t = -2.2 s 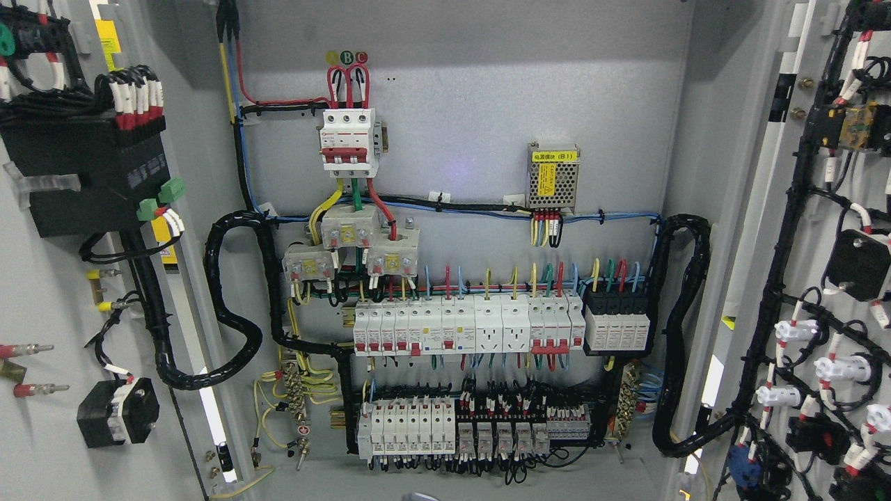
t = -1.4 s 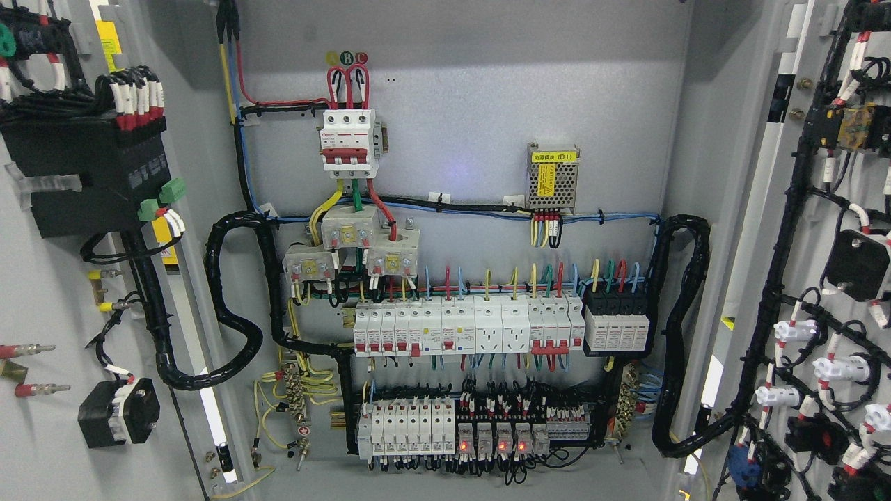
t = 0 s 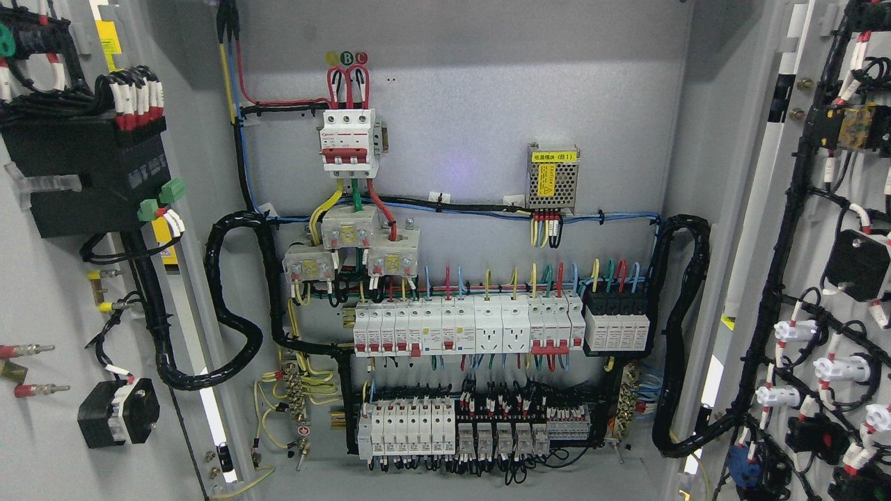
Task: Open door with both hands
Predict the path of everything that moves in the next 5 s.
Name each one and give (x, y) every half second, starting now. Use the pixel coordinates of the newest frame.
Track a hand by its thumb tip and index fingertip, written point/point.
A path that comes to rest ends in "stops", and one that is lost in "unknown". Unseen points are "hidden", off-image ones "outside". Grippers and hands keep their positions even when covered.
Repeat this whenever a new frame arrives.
grey cabinet door with black meter: (72, 264) (72, 264) (65, 266) (54, 267) (44, 267) (31, 265) (17, 263) (12, 261) (9, 260) stops
grey cabinet door with wired switches: (838, 278) (838, 278) (838, 278) (841, 278) (847, 278) (853, 278) (857, 278) (862, 278) (865, 278) stops
right hand: outside (745, 500)/(757, 483) (760, 494)/(776, 459) (780, 494)/(789, 459) (797, 491)/(810, 463) (814, 494)/(827, 468) (836, 498)/(844, 472) (856, 500)/(866, 479) outside outside outside

